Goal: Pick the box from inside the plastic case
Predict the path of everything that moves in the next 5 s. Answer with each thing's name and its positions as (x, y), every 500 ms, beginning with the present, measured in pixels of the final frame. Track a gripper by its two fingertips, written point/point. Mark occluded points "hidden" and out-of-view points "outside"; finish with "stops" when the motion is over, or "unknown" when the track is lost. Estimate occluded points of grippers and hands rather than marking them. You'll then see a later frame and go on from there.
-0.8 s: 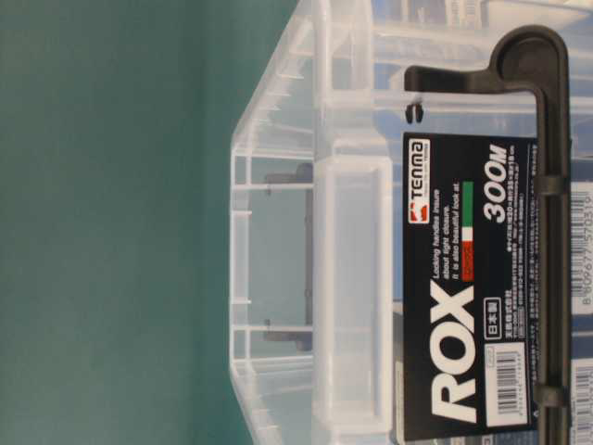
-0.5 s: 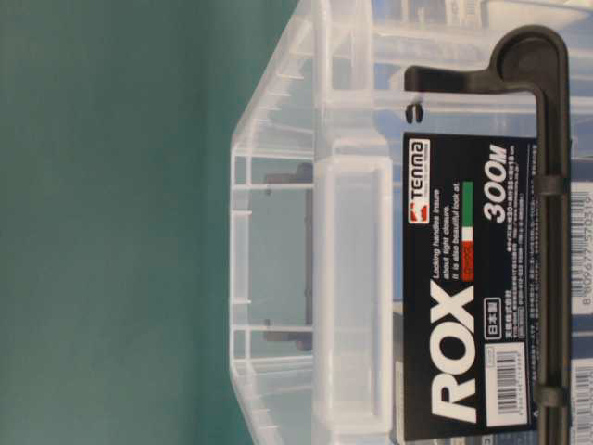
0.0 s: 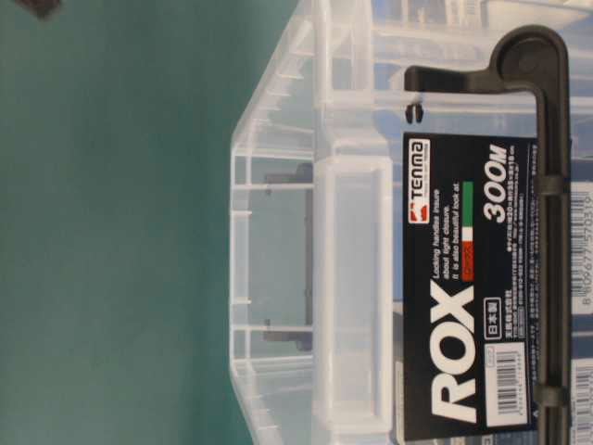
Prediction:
small black box with white label: (458, 376) (458, 376) (458, 376) (458, 376) (458, 376) (458, 378) (458, 379) (457, 380) (338, 348) (22, 172) hidden
black robot gripper: (52, 11)/(48, 6) (140, 146)/(139, 139) (227, 281)/(230, 273) (318, 344)/(311, 331) (406, 388)/(386, 368) (429, 403)/(409, 380) (459, 389)/(442, 372) (470, 383)/(457, 370) (360, 360)/(349, 348) (37, 186)/(31, 181) outside

